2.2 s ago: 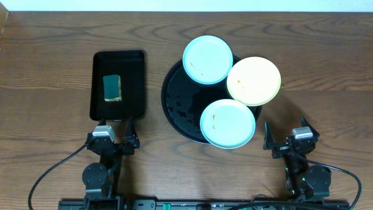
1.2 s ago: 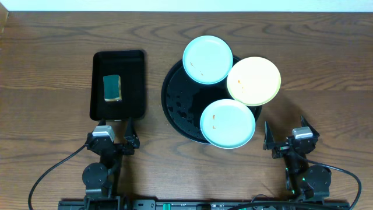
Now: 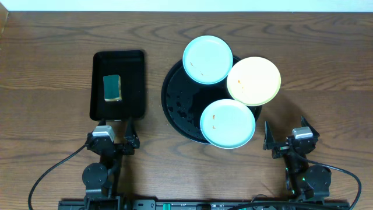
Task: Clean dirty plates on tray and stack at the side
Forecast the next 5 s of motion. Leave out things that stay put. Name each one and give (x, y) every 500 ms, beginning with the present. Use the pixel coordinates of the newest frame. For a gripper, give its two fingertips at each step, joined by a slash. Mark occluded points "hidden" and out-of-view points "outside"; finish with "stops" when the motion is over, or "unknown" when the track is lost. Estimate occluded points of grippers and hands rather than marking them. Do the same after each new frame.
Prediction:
robot's left gripper: (107, 120)/(132, 119) (106, 115)/(132, 116) (115, 101)/(140, 96) (118, 107)/(140, 102) (109, 113)/(135, 107) (108, 118)/(134, 112) stops
robot's right gripper: (266, 122)/(299, 117) (266, 122)/(299, 117) (267, 122)/(299, 117) (266, 122)/(296, 119) (273, 118)/(306, 116) (264, 114)/(280, 115) (252, 124)/(272, 127) (253, 130)/(262, 132) (253, 128)/(260, 130) (250, 125)/(256, 126) (252, 128)/(253, 128)

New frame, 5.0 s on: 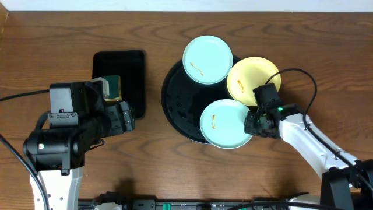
light blue plate: (227, 124) (228, 118) (230, 107) (231, 113) stops
green and yellow sponge: (112, 88) (112, 88) (112, 88) (112, 88) (113, 88) (114, 88) (115, 88) (117, 88) stops
robot's left gripper: (108, 118)/(134, 112) (108, 118)/(135, 112) (103, 108)/(130, 101) (105, 90)/(129, 84) (104, 91)/(127, 87) (112, 97)/(126, 94) (112, 97)/(130, 93) (118, 93)/(123, 91) (111, 90)/(130, 86) (110, 80)/(128, 76) (111, 79)/(128, 75)
robot's right gripper: (252, 128)/(253, 128) (252, 128)/(252, 128) (256, 106)/(256, 106) (257, 113)/(257, 113) stops

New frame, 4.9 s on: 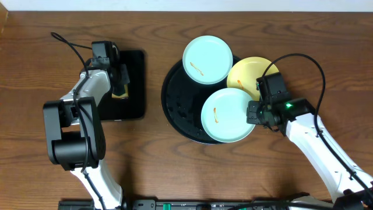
light blue plate: (229, 115) (230, 118) (229, 117) (229, 117) (230, 112) (230, 103) (228, 105) (228, 106) (228, 106) (227, 108) (226, 112)
green and yellow sponge: (119, 86) (119, 87) (119, 87) (120, 86) (118, 80) (112, 67) (109, 54) (108, 50) (110, 55) (128, 64) (156, 74)
robot's left gripper: (117, 77)/(122, 76) (108, 82)/(129, 77) (109, 83)/(129, 78) (113, 90)/(129, 86) (113, 80)/(114, 79) (109, 69)/(111, 69) (106, 53)/(107, 52) (109, 52)/(111, 51) (108, 60)/(109, 59) (114, 64)/(115, 64) (145, 69)/(147, 69)
robot's right gripper: (255, 113)/(255, 113) (256, 116)/(256, 116) (255, 115)/(255, 115) (255, 116)/(255, 116) (258, 103)/(258, 103) (256, 100)/(256, 100) (254, 103)/(254, 103) (254, 103)/(254, 103) (254, 103)/(254, 103) (254, 104)/(254, 104) (253, 113)/(253, 113)

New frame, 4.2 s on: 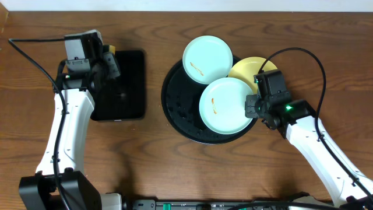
light blue plate: (228, 106) (227, 109) (226, 113) (225, 116) stops
green and yellow sponge: (110, 58) (139, 68) (168, 79) (195, 92) (211, 109) (216, 114) (219, 115) (219, 116) (219, 116) (218, 114) (218, 112)
robot's left gripper: (109, 63)/(111, 62) (122, 68)/(124, 68) (161, 72)/(163, 72) (194, 97)/(195, 97) (211, 116)/(213, 116) (216, 122)/(217, 123) (214, 120)/(216, 121) (214, 122)/(216, 123) (214, 123)/(216, 123) (214, 121)/(216, 121) (214, 118)/(215, 118)
robot's right gripper: (254, 103)/(254, 103) (255, 105)/(255, 105) (252, 115)/(252, 115) (251, 116)/(251, 116) stops

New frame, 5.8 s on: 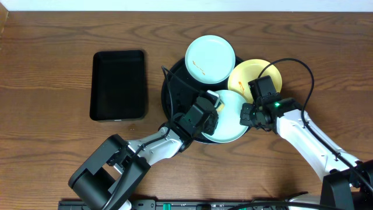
light blue plate: (224, 116) (224, 116) (224, 116) (224, 116) (224, 116) (224, 114) (224, 110) (224, 93) hidden hidden hidden
green and yellow sponge: (216, 107) (217, 107) (217, 106) (217, 102) (215, 97) (207, 86) (198, 74) (134, 75) (119, 82) (116, 84) (113, 84)
robot's left gripper: (213, 113)/(214, 113) (212, 114)/(213, 115) (215, 111)/(216, 111) (215, 108)/(217, 108) (212, 101)/(214, 101) (215, 95)/(216, 96) (209, 76)/(211, 76) (122, 76)/(123, 76) (122, 89)/(123, 88) (112, 83)/(114, 82) (110, 85)/(112, 84)
robot's right gripper: (248, 118)/(248, 118) (248, 118)/(248, 118) (249, 117)/(249, 117) (249, 117)/(249, 117) (249, 117)/(249, 117) (248, 117)/(248, 117) (248, 114)/(248, 114) (251, 83)/(251, 83) (237, 64)/(237, 64) (246, 66)/(246, 66) (245, 61)/(245, 61)

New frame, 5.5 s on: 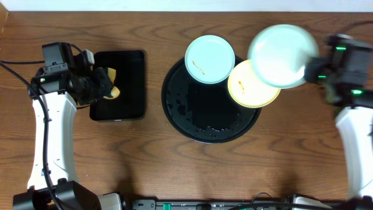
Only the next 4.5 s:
light blue plate: (283, 56) (316, 74) (314, 83) stops
yellow plate: (255, 83) (255, 83) (255, 83) (255, 83) (255, 83) (255, 83) (254, 83) (254, 84) (252, 85) (244, 86)
robot's right gripper: (313, 62)/(313, 62) (340, 86)/(340, 86) (320, 82)/(333, 89) (291, 55)/(306, 53) (277, 70)/(289, 67) (276, 77)/(282, 77) (277, 82)/(278, 82) (277, 81)/(277, 81) (280, 81)/(280, 81) (259, 81)/(259, 81)

